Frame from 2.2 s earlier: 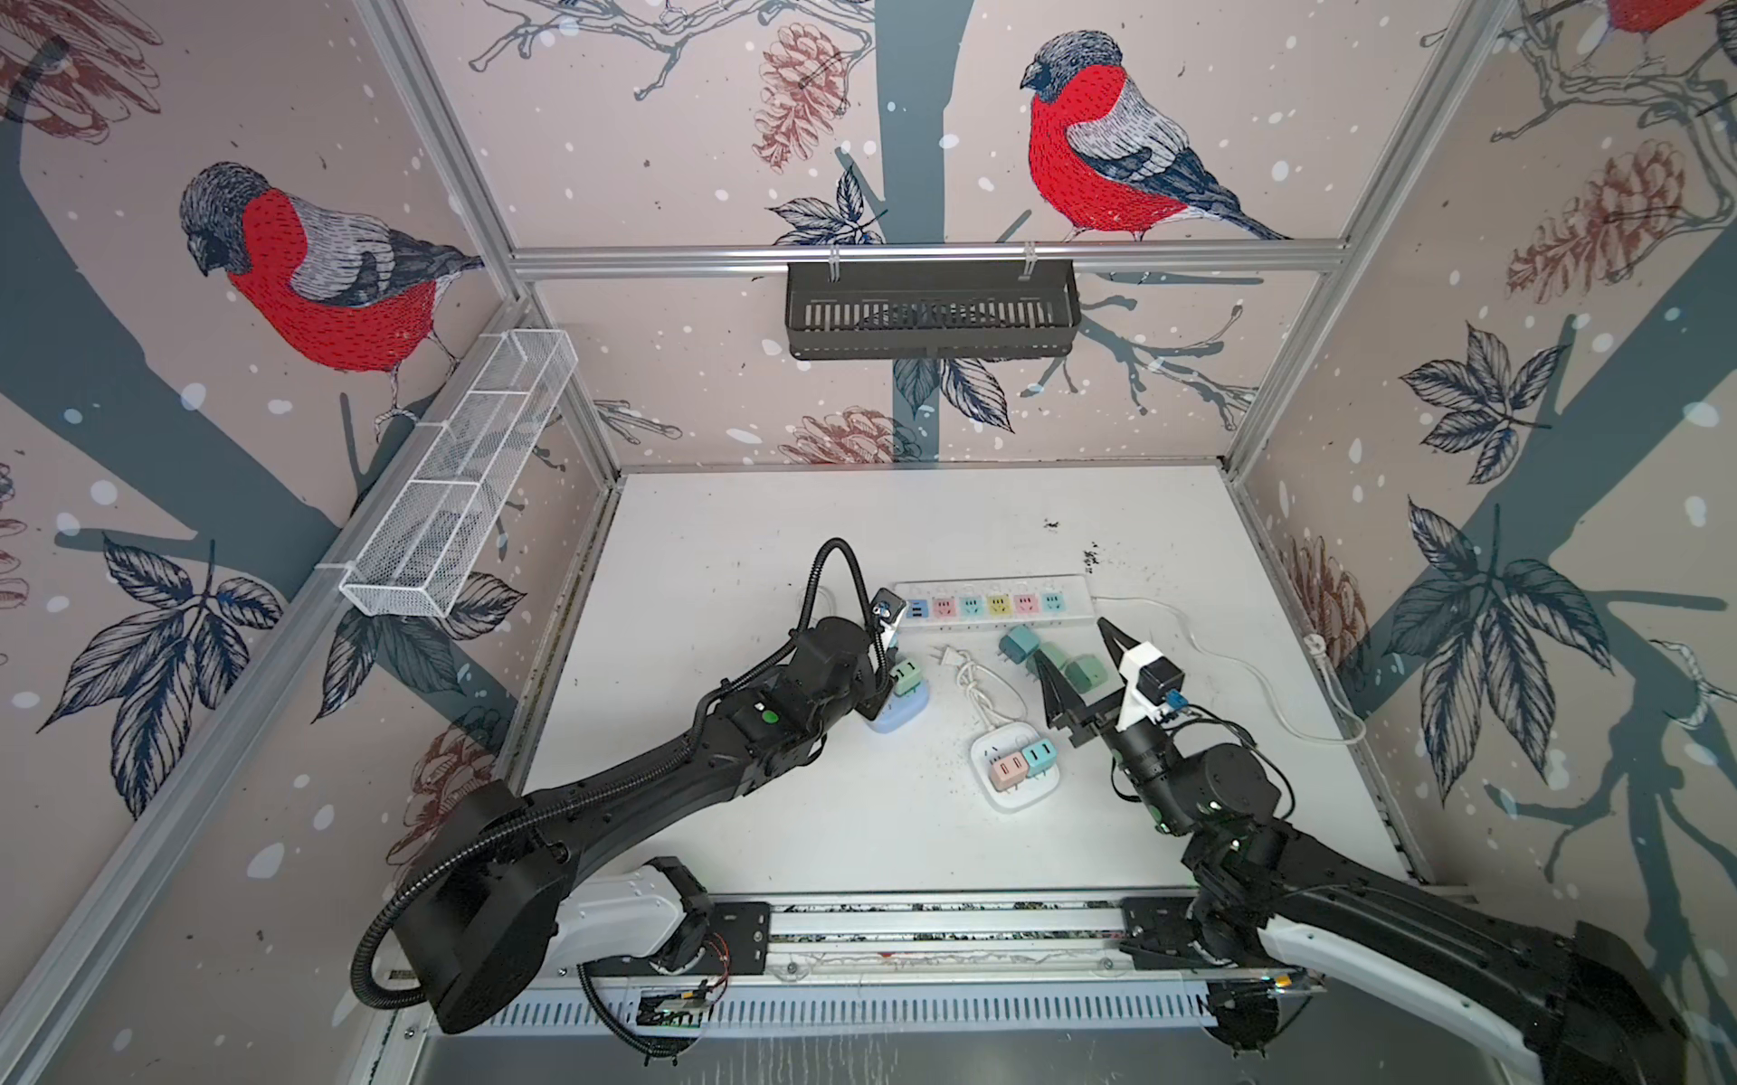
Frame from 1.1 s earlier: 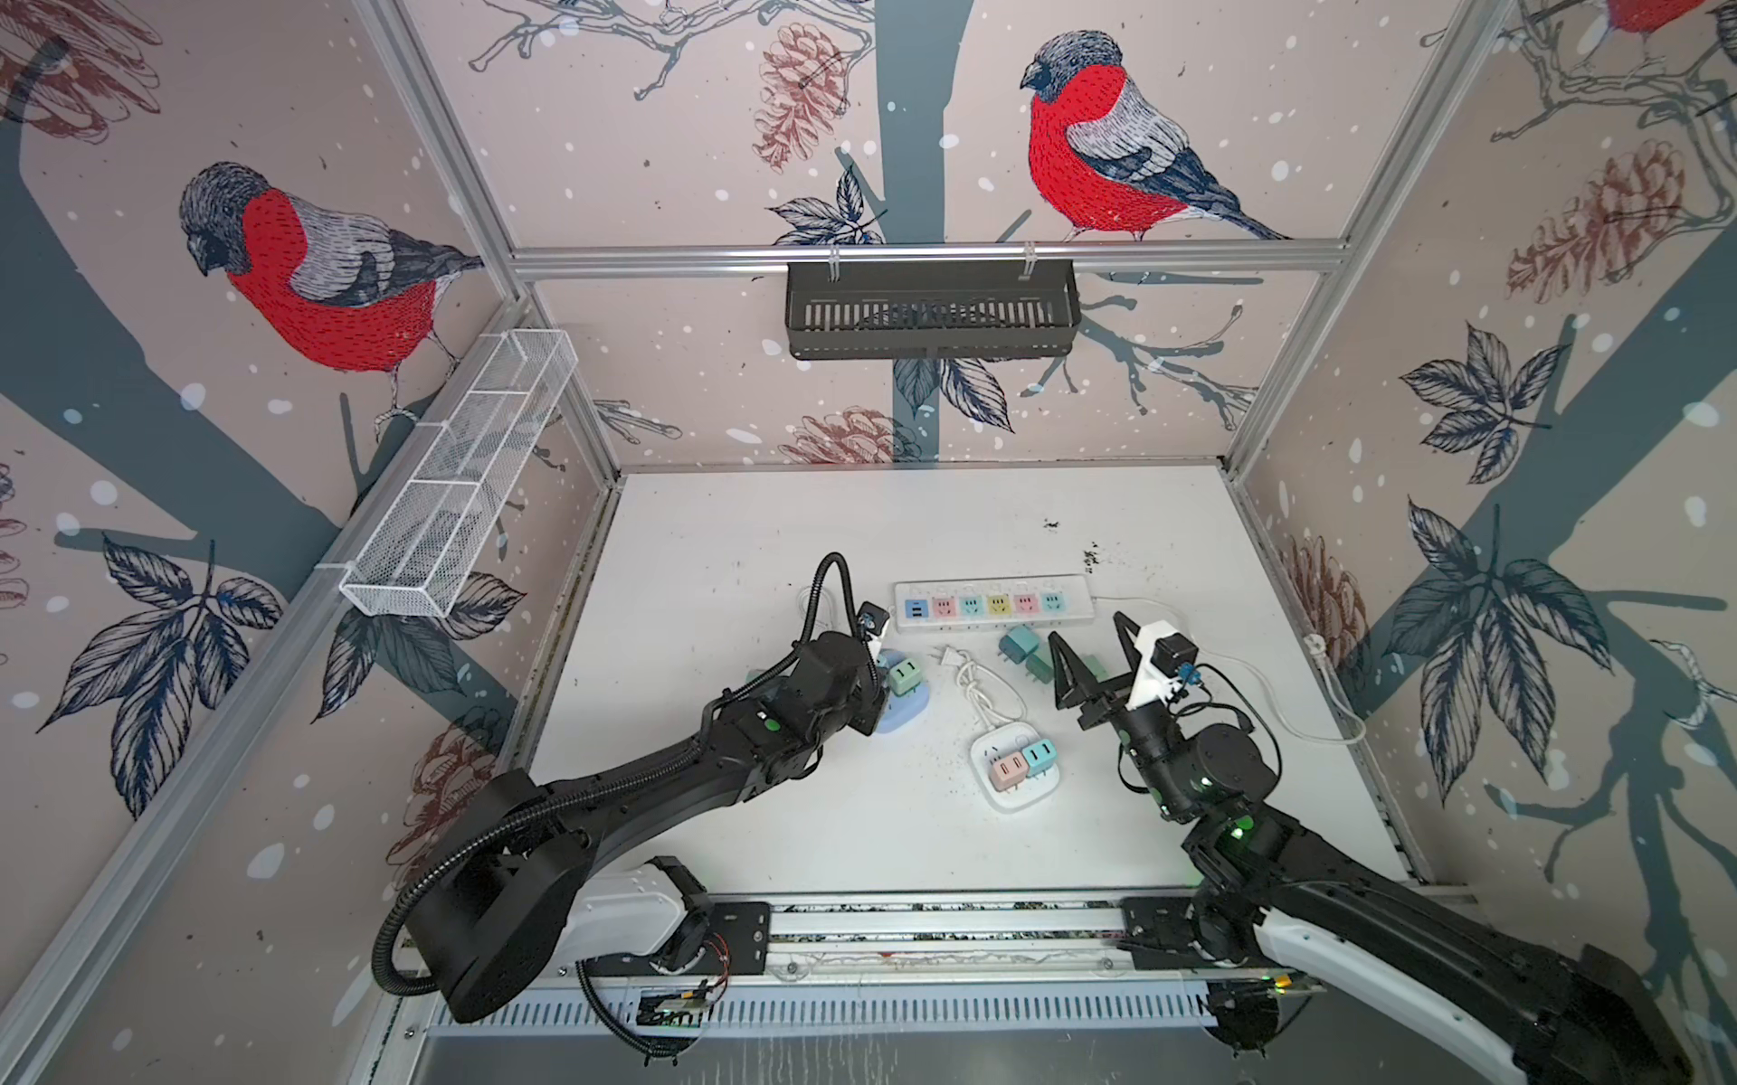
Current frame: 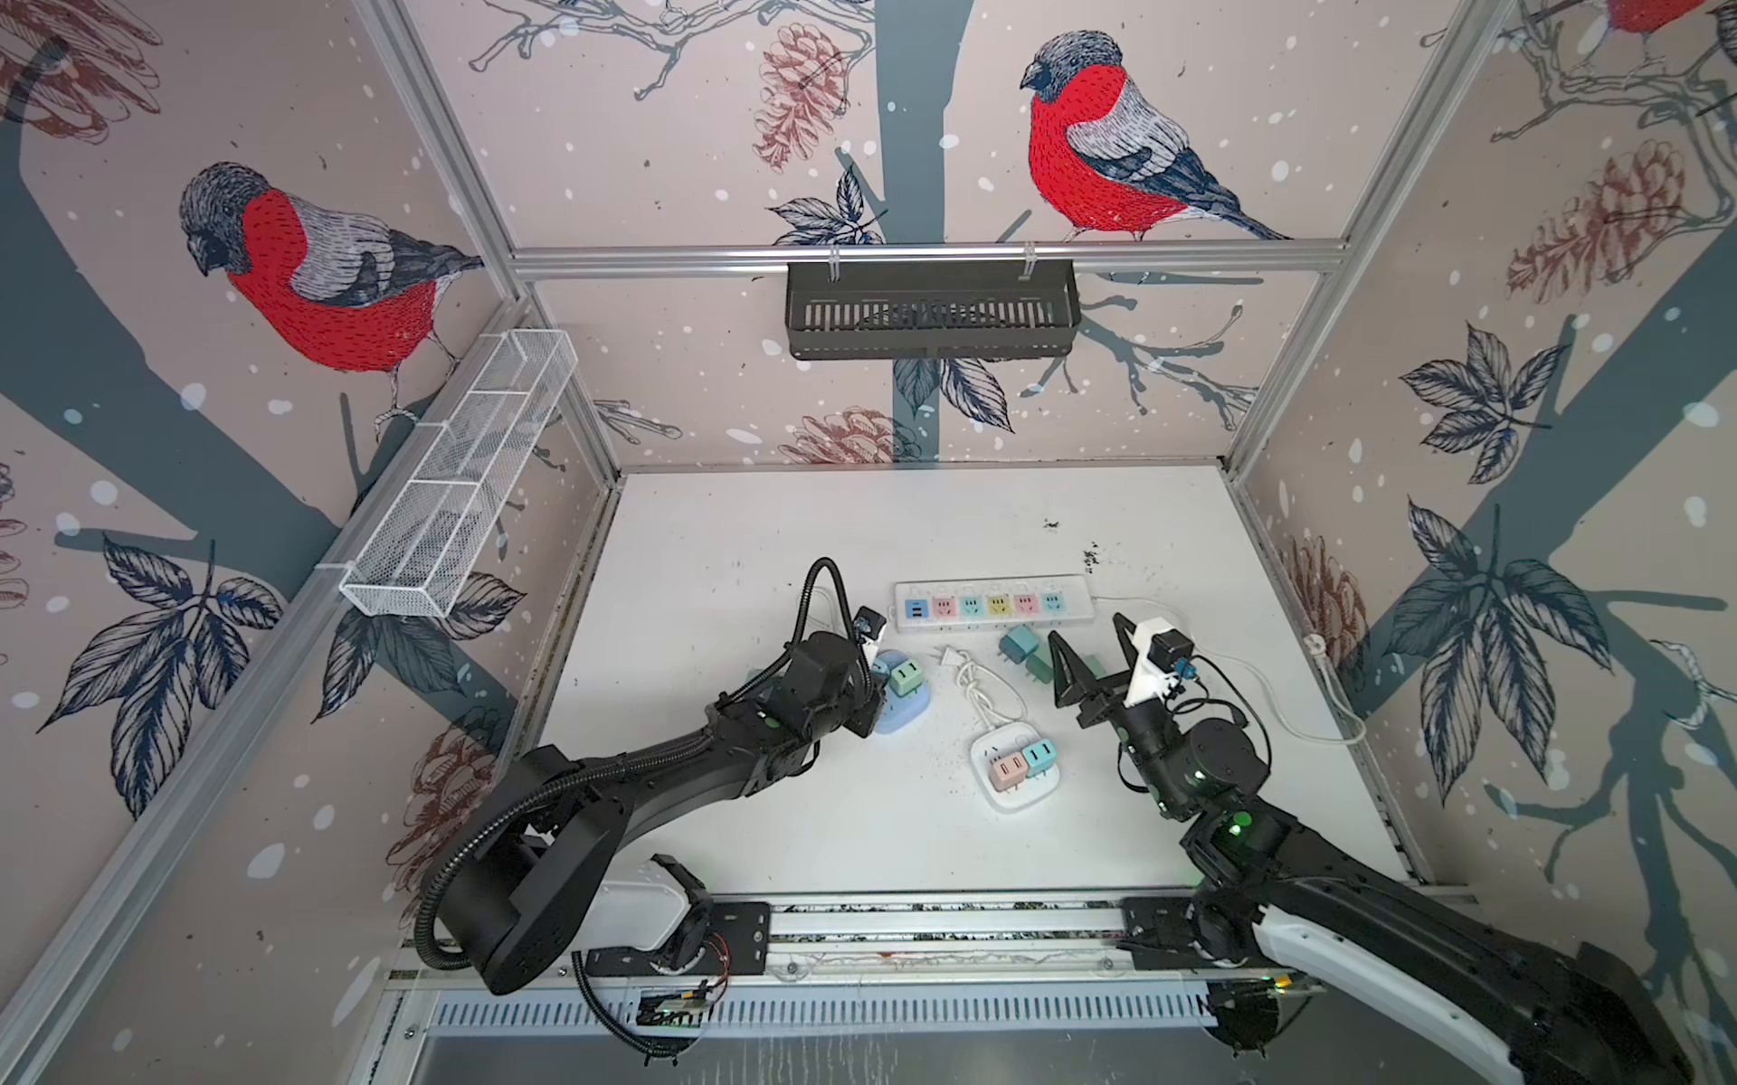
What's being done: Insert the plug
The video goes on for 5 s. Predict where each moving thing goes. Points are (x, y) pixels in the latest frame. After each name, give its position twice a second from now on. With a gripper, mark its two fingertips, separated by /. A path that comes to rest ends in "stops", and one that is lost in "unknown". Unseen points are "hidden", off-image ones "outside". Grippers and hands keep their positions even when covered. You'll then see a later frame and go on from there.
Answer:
blue square socket block: (898, 697) (898, 697) (903, 695) (908, 692) (915, 696) (920, 707) (927, 719) (943, 721) (961, 722) (966, 728) (949, 735)
left gripper: (874, 724)/(868, 681) (876, 726)/(871, 683) (881, 727)/(876, 684) (889, 727)/(881, 684) (896, 732)/(888, 688) (900, 743)/(894, 697) (905, 756)/(903, 707) (923, 762)/(920, 711) (944, 759)/(942, 708) (951, 762)/(950, 709) (930, 796)/(938, 735)
right gripper: (1050, 635)/(1116, 613) (1050, 632)/(1116, 613) (1050, 632)/(1116, 613) (1050, 632)/(1116, 613) (1053, 630)/(1117, 613) (1057, 628)/(1120, 612) (1063, 622)/(1129, 611) (1076, 611)/(1143, 614) (1084, 604)/(1152, 616) (1110, 595)/(1173, 620) (1117, 598)/(1155, 621)

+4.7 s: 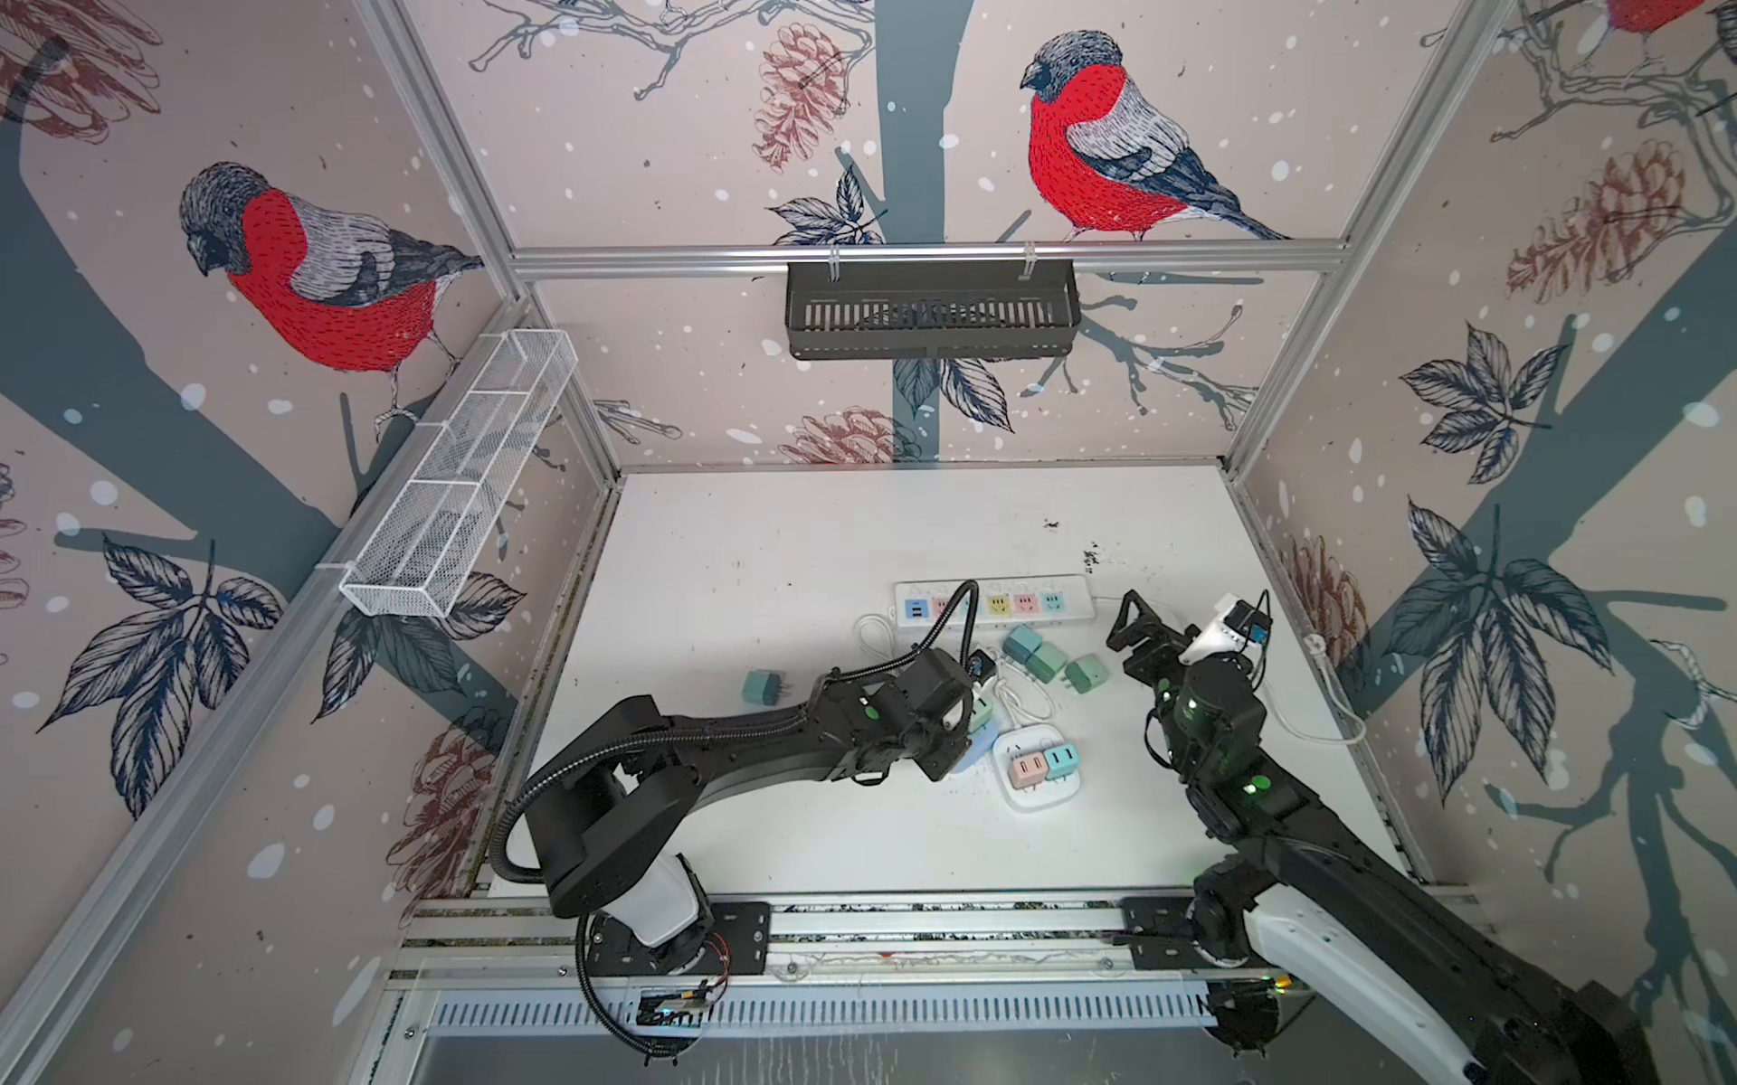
left gripper: (947, 768)/(947, 713) (919, 754)/(902, 705) (896, 640)/(817, 624) (851, 572)/(768, 566) (879, 570)/(803, 556) (883, 566)/(830, 557) (901, 585)/(870, 566) (917, 602)/(907, 575) stops
right gripper: (1129, 589)/(1189, 624) (1102, 617)/(1134, 638) (1069, 659)/(1094, 681) (1067, 670)/(1094, 686) (1077, 670)/(1102, 686) (1071, 626)/(1092, 644) (1058, 608)/(1069, 629) (1045, 591)/(1047, 616) stops

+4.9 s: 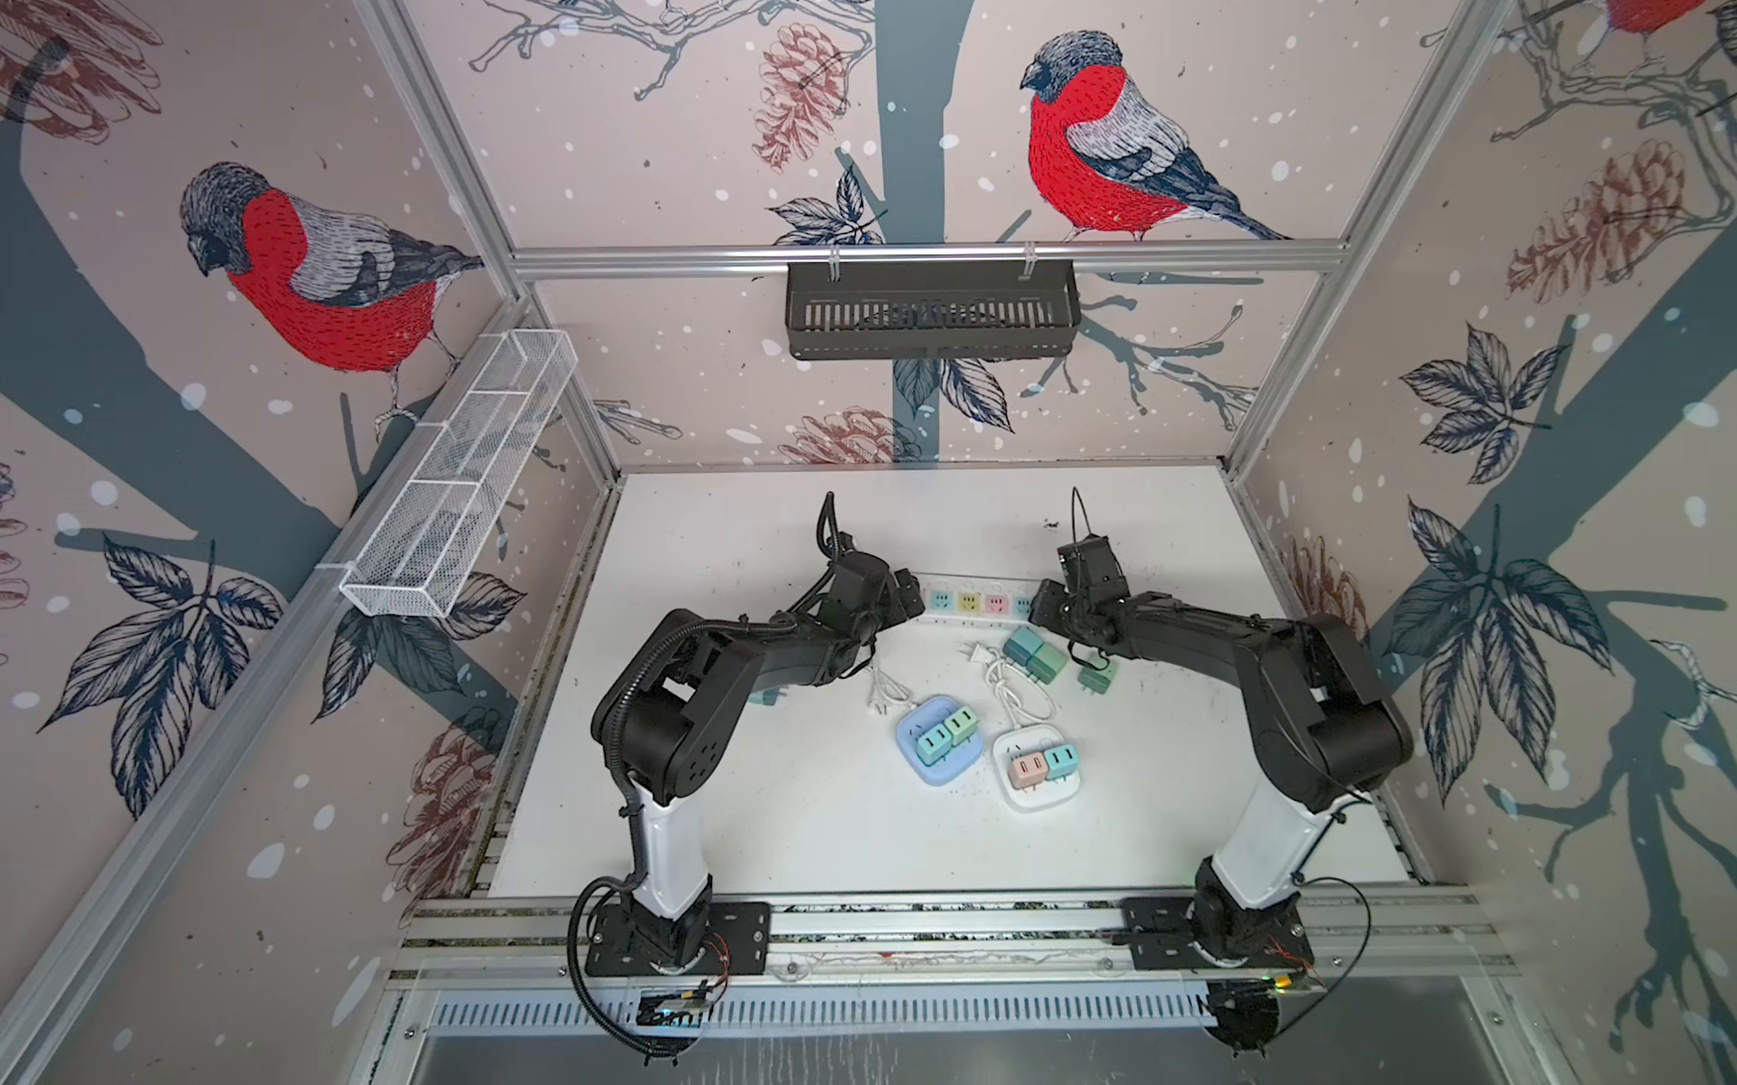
green plug: (1096, 675) (1096, 675) (1096, 675) (1096, 675) hidden hidden hidden hidden hidden hidden (1129, 631)
left gripper: (917, 608)/(909, 572) (925, 618)/(917, 583) (868, 579)/(821, 561) (821, 549)/(743, 544) (817, 553)/(738, 549) (812, 558)/(734, 555) (812, 559)/(733, 556) (809, 559)/(731, 558) (830, 570)/(757, 563) (858, 583)/(790, 568) (888, 599)/(827, 575)
right gripper: (1037, 594)/(1034, 621) (1039, 594)/(1037, 621) (1067, 632)/(1074, 659) (1088, 663)/(1105, 689) (1087, 666)/(1105, 690) (1086, 669)/(1105, 691) (1079, 670)/(1100, 690) (1077, 668)/(1099, 687) (1092, 651)/(1119, 667) (1109, 632)/(1144, 643) (1110, 623)/(1150, 627)

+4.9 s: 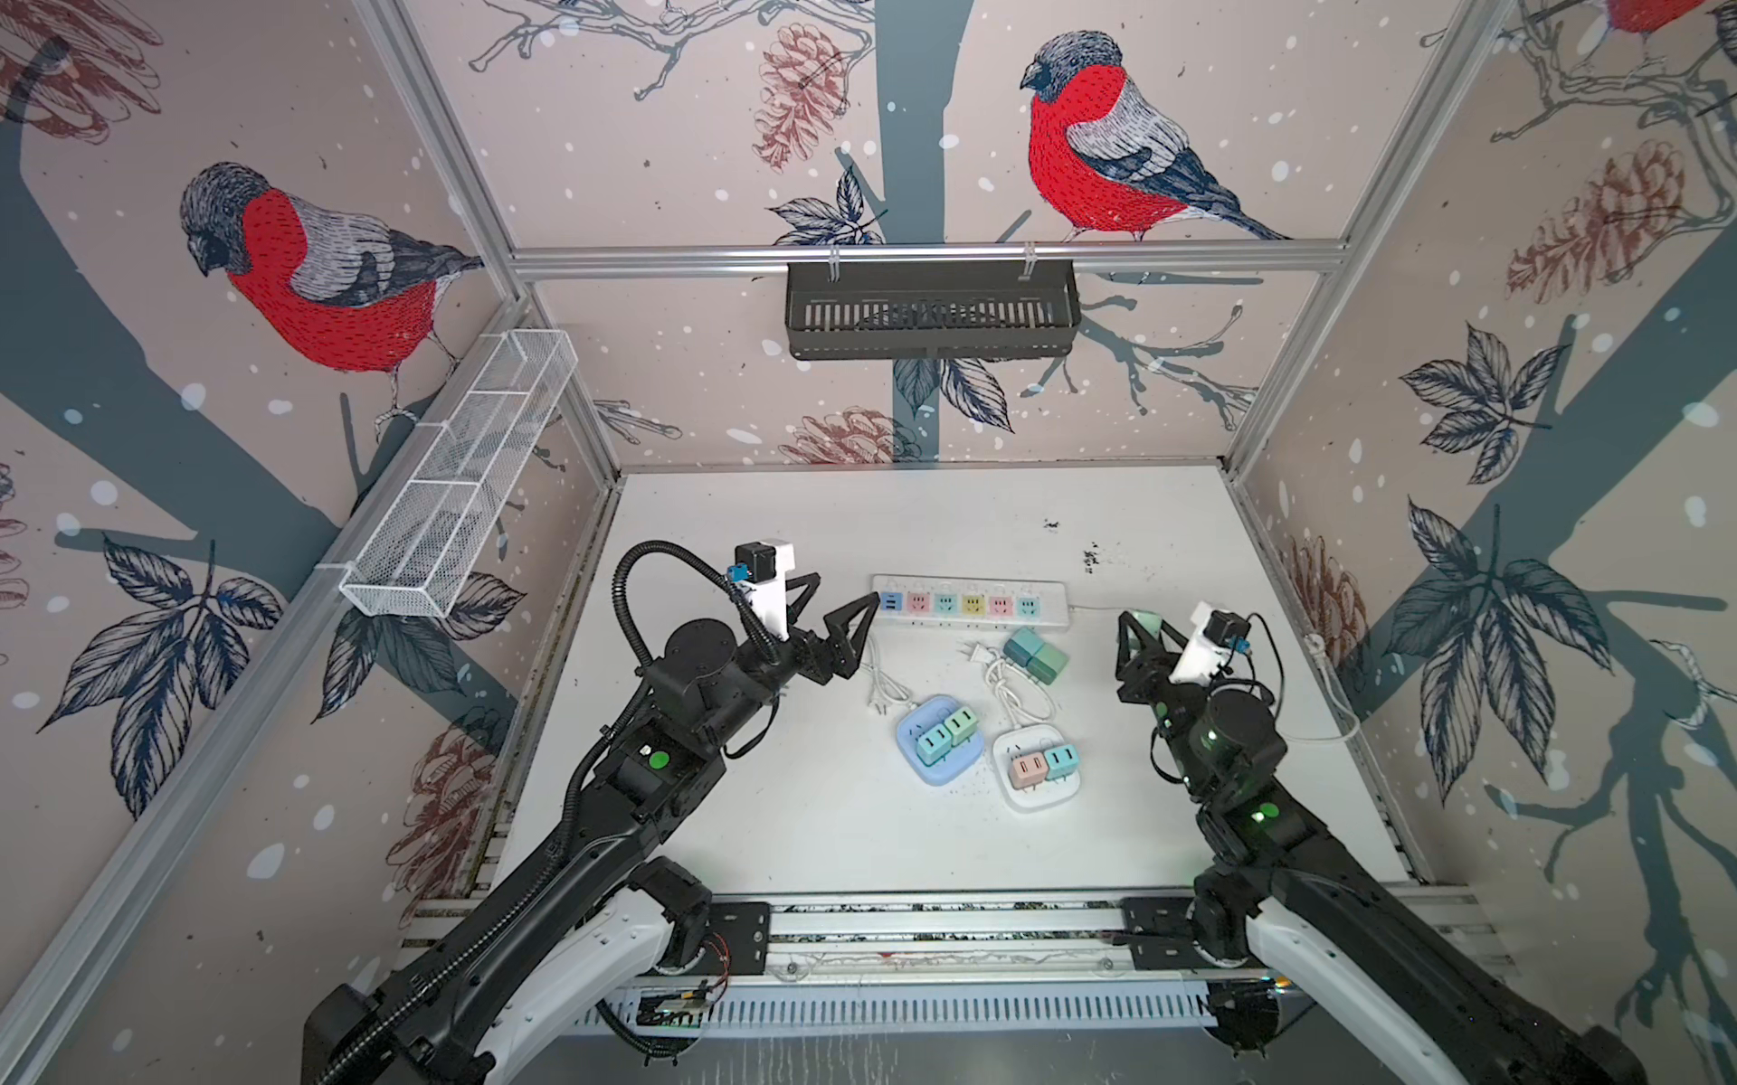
green plug: (1143, 627) (1075, 650) (1045, 663) (1044, 673) (1046, 680) (1043, 678) (1039, 675) (972, 629) (965, 587) (961, 561) hidden
left gripper: (879, 594)/(817, 572) (922, 621)/(869, 586) (984, 658)/(943, 614) (1033, 685)/(1005, 644) (1041, 689)/(1022, 656) (1047, 696)/(1032, 663) (1048, 692)/(1034, 665) (991, 643)/(972, 616) (980, 599)/(960, 573) (987, 572)/(968, 549) (1020, 570)/(1007, 551)
right gripper: (1124, 616)/(1164, 624) (1056, 651)/(1091, 637) (1029, 671)/(1060, 648) (1030, 685)/(1059, 659) (1030, 695)/(1056, 667) (1027, 697)/(1051, 667) (1026, 694)/(1053, 667) (1010, 692)/(1083, 637) (1074, 617)/(1141, 614) (1113, 577)/(1174, 606) (1113, 589)/(1170, 621)

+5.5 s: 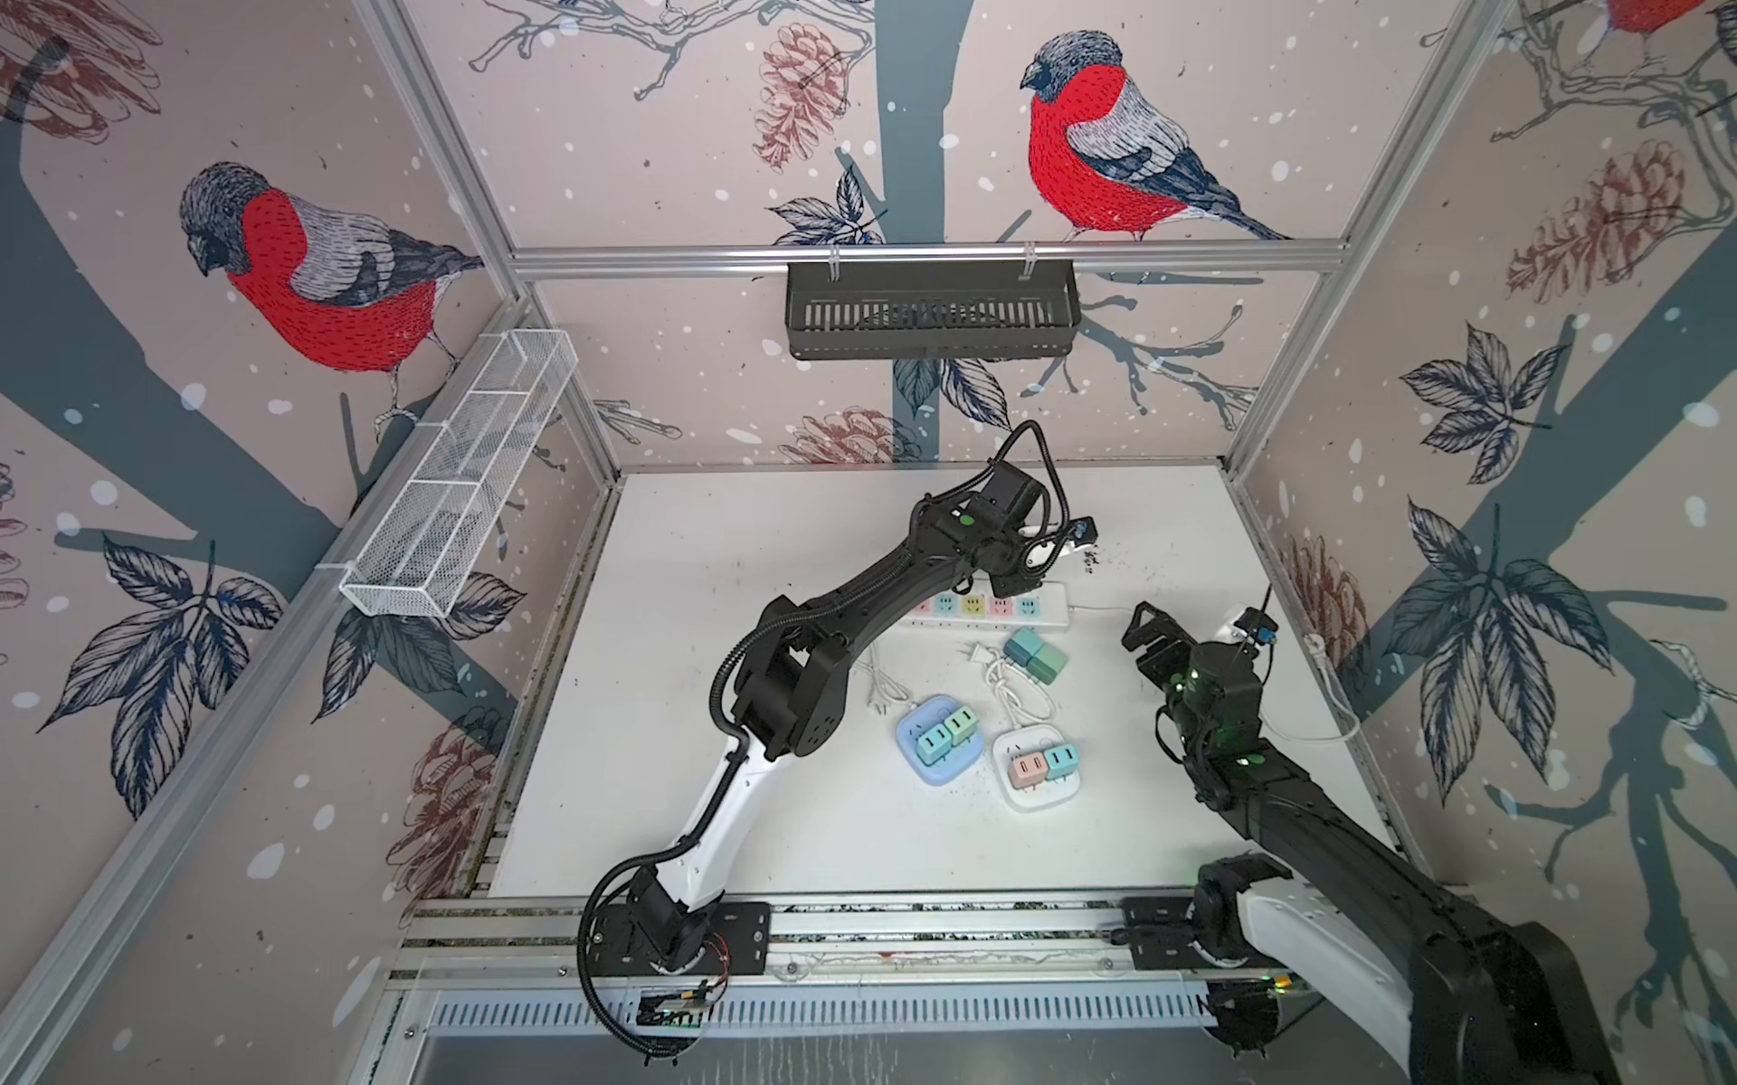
left gripper: (1031, 589)/(1012, 580) (1031, 605)/(1010, 599) (1031, 606)/(1010, 601) (1031, 612)/(1010, 606) (1031, 618)/(1010, 610) (1029, 635)/(1012, 605) (1044, 583)/(1012, 555) (915, 624)/(854, 591) (854, 607)/(777, 587) (838, 597)/(759, 583) (827, 595)/(748, 583)
right gripper: (1140, 602)/(1175, 632) (1129, 599)/(1167, 632) (1126, 599)/(1164, 632) (1124, 600)/(1162, 632) (1124, 602)/(1162, 632) (1118, 602)/(1159, 632) (1116, 602)/(1157, 632) (1111, 600)/(1154, 628) (1082, 595)/(1136, 620) (1063, 622)/(1107, 648) (1048, 656)/(1076, 685)

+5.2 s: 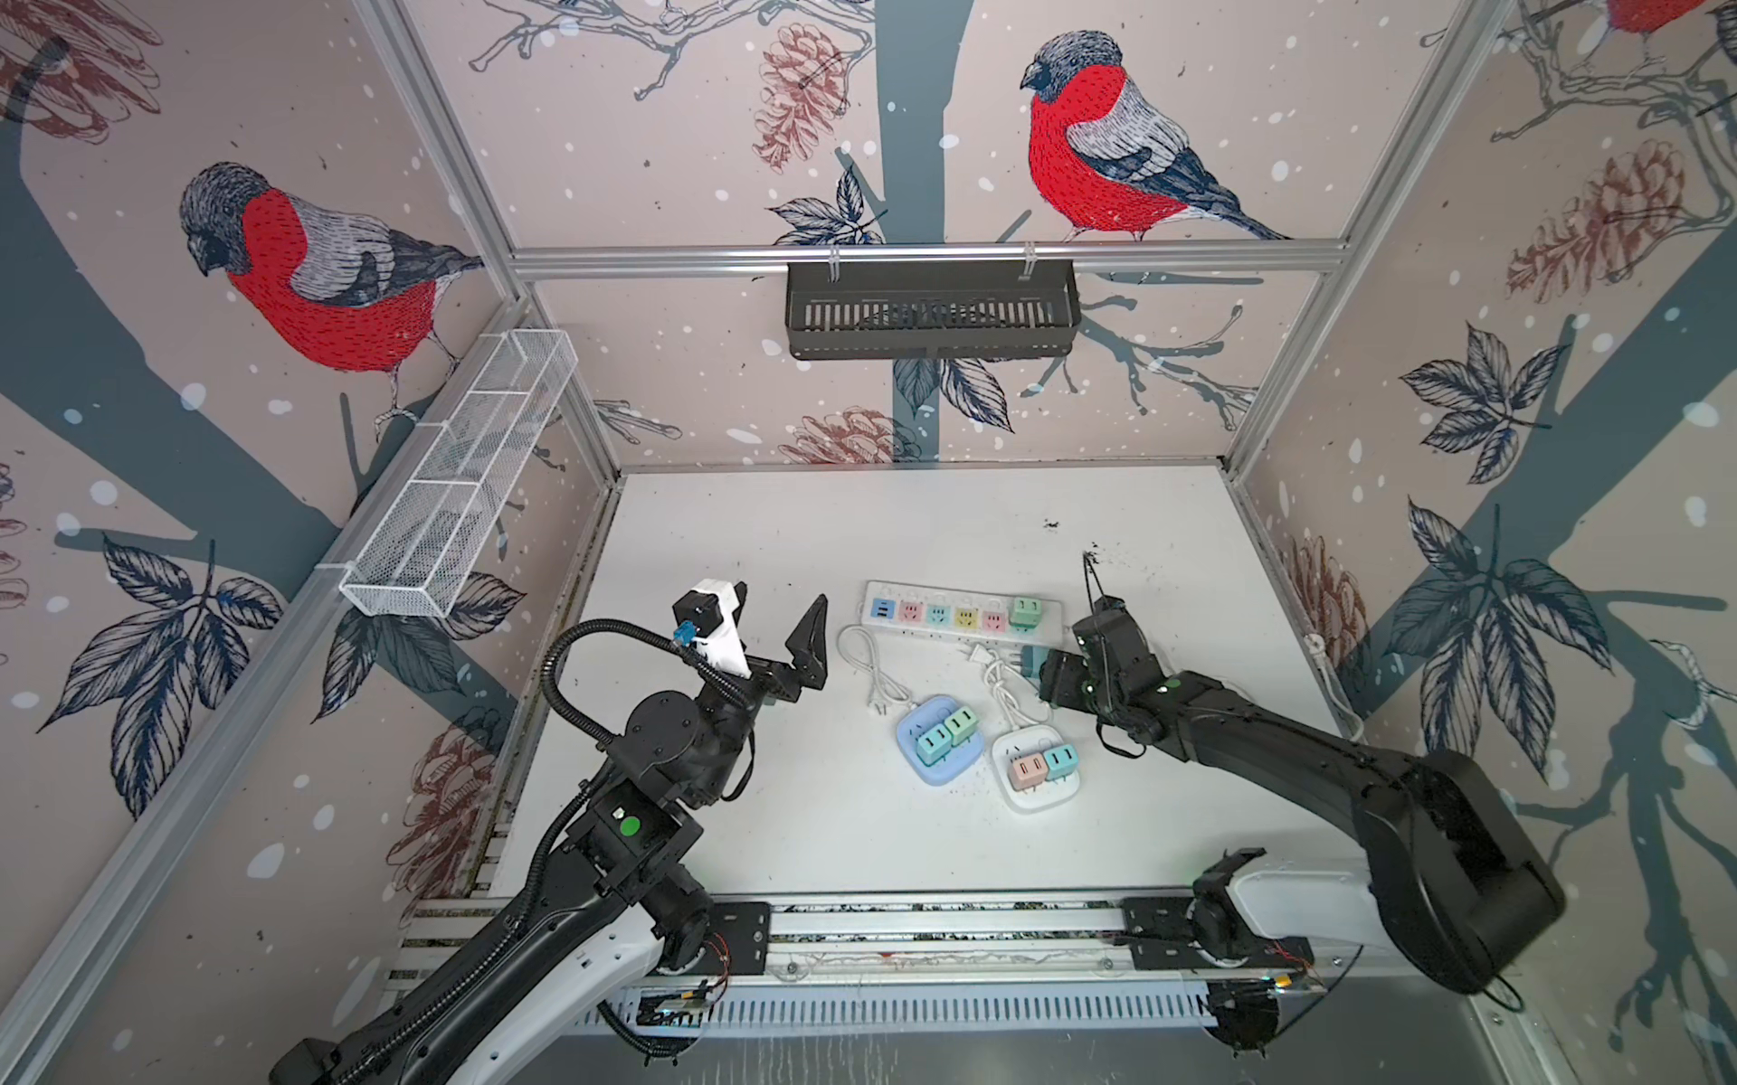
green plug: hidden hidden hidden hidden hidden hidden hidden (1083, 646) (1056, 647) (1023, 652) (1010, 665)
left gripper: (822, 594)/(744, 583) (822, 594)/(744, 583) (822, 594)/(744, 583) (822, 597)/(741, 583) (822, 597)/(741, 583) (821, 598)/(741, 584) (820, 599)/(741, 585) (829, 601)/(750, 586) (867, 624)/(803, 595) (911, 655)/(865, 610) (942, 681)/(904, 629)
right gripper: (1042, 670)/(1064, 700) (1046, 677)/(1067, 704) (1050, 684)/(1069, 708) (1083, 700)/(1105, 719) (1075, 681)/(1096, 700) (1078, 677)/(1100, 695) (1082, 674)/(1103, 691) (1070, 648)/(1101, 657) (1035, 643)/(1074, 640) (1001, 654)/(1043, 640) (991, 675)/(1026, 648)

